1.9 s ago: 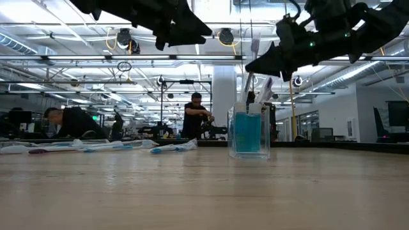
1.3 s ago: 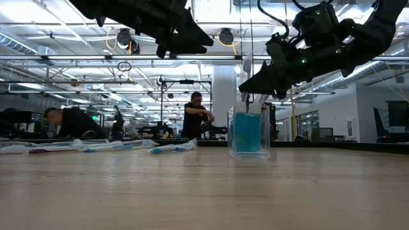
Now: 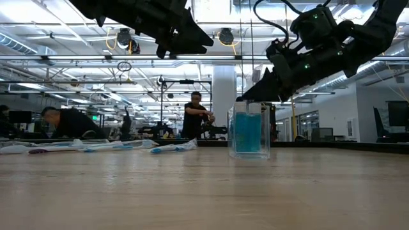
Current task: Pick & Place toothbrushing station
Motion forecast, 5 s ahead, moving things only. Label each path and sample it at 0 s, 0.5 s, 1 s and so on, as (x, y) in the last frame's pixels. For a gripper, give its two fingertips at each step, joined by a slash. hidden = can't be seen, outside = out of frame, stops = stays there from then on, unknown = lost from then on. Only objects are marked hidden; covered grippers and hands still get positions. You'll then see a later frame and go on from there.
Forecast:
wrapped purple toothbrush: (63, 149) (63, 149) (63, 149) (63, 149) (63, 149) (63, 149) (63, 149) (66, 149) (71, 149) (93, 132) (144, 93)
wrapped blue toothbrush: (118, 146) (118, 146) (118, 146) (118, 146) (118, 146) (118, 146) (118, 146) (118, 146) (122, 146) (126, 146) (127, 146)
robot's left gripper: (206, 50)/(212, 43) (205, 54)/(211, 47) (205, 54)/(211, 47) (204, 55)/(210, 49) (188, 73)/(194, 69) (108, 118)/(118, 120) (58, 147)/(70, 151) (66, 152)/(77, 154) (67, 154)/(70, 154) (88, 139)/(89, 139) (130, 89)/(131, 89)
robot's right gripper: (247, 93)/(249, 96) (252, 61)/(254, 66) (251, 57)/(253, 63) (257, 39)/(254, 49) (255, 52)/(254, 60) (258, 46)/(257, 54) stops

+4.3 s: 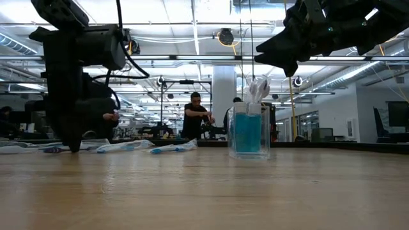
wrapped purple toothbrush: (73, 148) (123, 109) (174, 69) (220, 31) (238, 25) (242, 26) (243, 24) (244, 22) (246, 30) (249, 39) (247, 70)
robot's left gripper: (72, 151)/(74, 151) (103, 107)/(104, 107) (159, 79)/(159, 78) (215, 31)/(215, 30) (235, 37)/(235, 36) (236, 35)/(236, 35) (236, 36)/(237, 35) (237, 36)/(238, 35) (245, 51)/(246, 49) (222, 42)/(226, 28) (213, 38)/(218, 26)
robot's right gripper: (259, 48)/(258, 56) (259, 49)/(258, 57) (259, 50)/(258, 59) (257, 40)/(256, 49) (259, 8)/(253, 23) outside/(254, 11) outside/(256, 2) outside outside (255, 10)/(255, 10) (250, 54)/(250, 54)

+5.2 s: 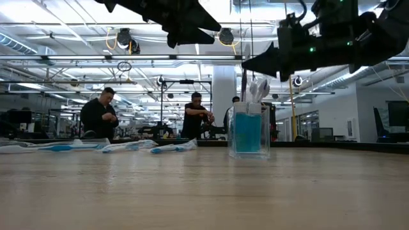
wrapped purple toothbrush: (245, 86) (243, 107) (243, 110) (246, 113) (248, 113) stops
robot's left gripper: (213, 41)/(219, 29) (210, 46)/(216, 35) (210, 47)/(216, 36) (207, 51)/(214, 40) (203, 57)/(210, 47) (203, 57)/(210, 47) (203, 57)/(210, 47) (203, 57)/(210, 47) (202, 59)/(209, 49) (123, 97)/(137, 101) (77, 128)/(95, 134)
robot's right gripper: (246, 65)/(246, 65) (244, 86)/(244, 86) (243, 86)/(244, 88) (245, 69)/(249, 72) (257, 82)/(260, 84) (258, 85)/(260, 87) (261, 64)/(264, 67) (257, 76)/(260, 80) (259, 57)/(261, 61) (262, 55)/(264, 59) (263, 57)/(264, 61)

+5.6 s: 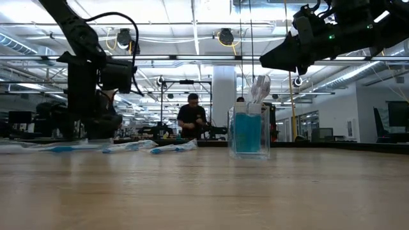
wrapped blue toothbrush: (83, 144) (106, 146) (132, 123) (161, 84) (189, 45) (215, 30) (230, 34) (231, 42) (233, 40) (249, 40) (250, 64)
wrapped blue toothbrush: (128, 146) (132, 147) (136, 147) (140, 147) (143, 147) stops
robot's left gripper: (72, 144)/(92, 148) (113, 150)/(130, 147) (110, 151)/(121, 150) (119, 147)/(121, 146) (165, 81)/(166, 81) (208, 34)/(208, 34) (223, 53)/(223, 52) (222, 58)/(223, 57) (221, 59)/(223, 57) (198, 29)/(200, 19) (198, 48)/(202, 40)
robot's right gripper: (263, 58)/(265, 62) (262, 57)/(264, 61) (262, 57)/(264, 61) (262, 57)/(264, 61) (263, 58)/(265, 62) (258, 25)/(255, 35) (254, 9)/(249, 24) (248, 13)/(245, 21) (246, 19)/(246, 20) (258, 16)/(257, 17) (262, 44)/(262, 45)

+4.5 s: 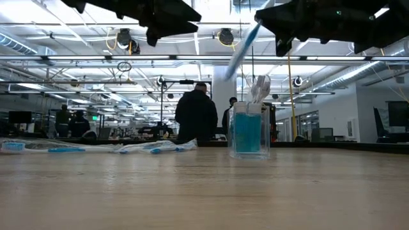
wrapped blue toothbrush: (249, 40) (250, 64) (252, 87) (257, 104) (262, 107) stops
wrapped blue toothbrush: (59, 148) (59, 148) (59, 148) (59, 148) (59, 148) (59, 148) (59, 148) (64, 148) (69, 148) stops
robot's left gripper: (198, 29)/(200, 19) (198, 48)/(202, 40) (199, 58)/(204, 50) (199, 58)/(204, 50) (197, 61)/(202, 53) (194, 68)/(199, 61) (95, 126)/(105, 128) outside/(7, 146) (87, 144)/(95, 138) (61, 120)/(71, 125) (13, 132)/(24, 140)
robot's right gripper: (258, 16)/(257, 17) (262, 44)/(262, 45) (254, 70)/(254, 71) (256, 67)/(255, 69) (256, 58)/(253, 69) (262, 17)/(258, 28) (268, 20)/(264, 31) stops

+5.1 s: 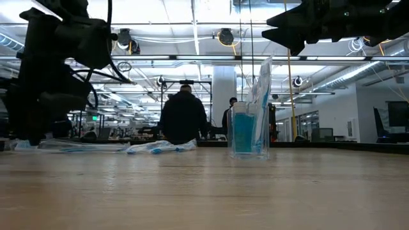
wrapped blue toothbrush: (70, 148) (95, 147) (95, 147) (114, 147) (128, 148) (130, 148) (134, 149) (134, 148) (132, 148) (128, 142) (121, 134)
wrapped blue toothbrush: (148, 147) (154, 147) (154, 147) (154, 147) (154, 147) (155, 147) (156, 147) (157, 147) stops
robot's left gripper: (17, 136)/(28, 142) (102, 138)/(110, 135) (58, 127)/(69, 131) (62, 148)/(74, 149) (180, 88)/(185, 82) (137, 135)/(132, 140) (170, 130)/(170, 134) (138, 125)/(133, 129) (136, 156)/(132, 161) (139, 156)/(140, 156) (165, 85)/(166, 85)

